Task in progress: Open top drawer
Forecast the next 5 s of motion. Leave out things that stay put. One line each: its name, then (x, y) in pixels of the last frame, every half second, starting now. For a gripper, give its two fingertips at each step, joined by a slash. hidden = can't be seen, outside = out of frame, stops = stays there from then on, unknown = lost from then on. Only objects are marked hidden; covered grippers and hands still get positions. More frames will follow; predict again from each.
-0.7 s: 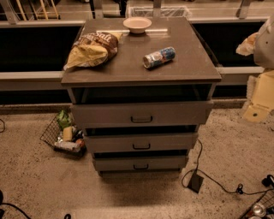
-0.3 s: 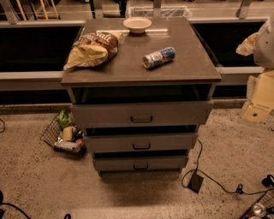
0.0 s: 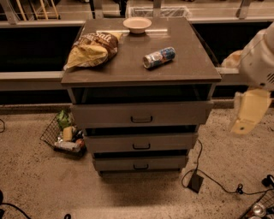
grey drawer with black handle: (142, 109) (142, 109) (142, 109) (142, 109) (142, 109) (142, 109) (142, 109) (142, 109) (142, 111) (142, 114) (143, 119)
robot gripper with yellow fingers: (222, 65)/(232, 133) (190, 94)/(204, 155) (177, 105)/(191, 161) (170, 105)/(182, 157) (163, 101)/(174, 148) (162, 98)/(171, 142) (165, 98)/(172, 140) (167, 98)/(172, 137) (168, 103)/(171, 130) (169, 111)/(171, 127) (170, 121)/(174, 134)

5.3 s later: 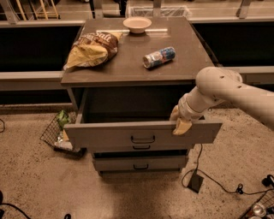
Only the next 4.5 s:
grey drawer with black handle: (143, 119) (143, 118) (143, 117) (143, 117) (143, 122) (144, 130) stops
robot gripper with yellow fingers: (170, 121)/(173, 133) (169, 118)/(175, 137) (166, 111)/(179, 147) (165, 115)/(180, 152) (167, 126)/(180, 155) (172, 141)/(180, 157) (173, 145)/(179, 157) (173, 145)/(179, 157) (172, 142)/(179, 154) (174, 129)/(191, 158)

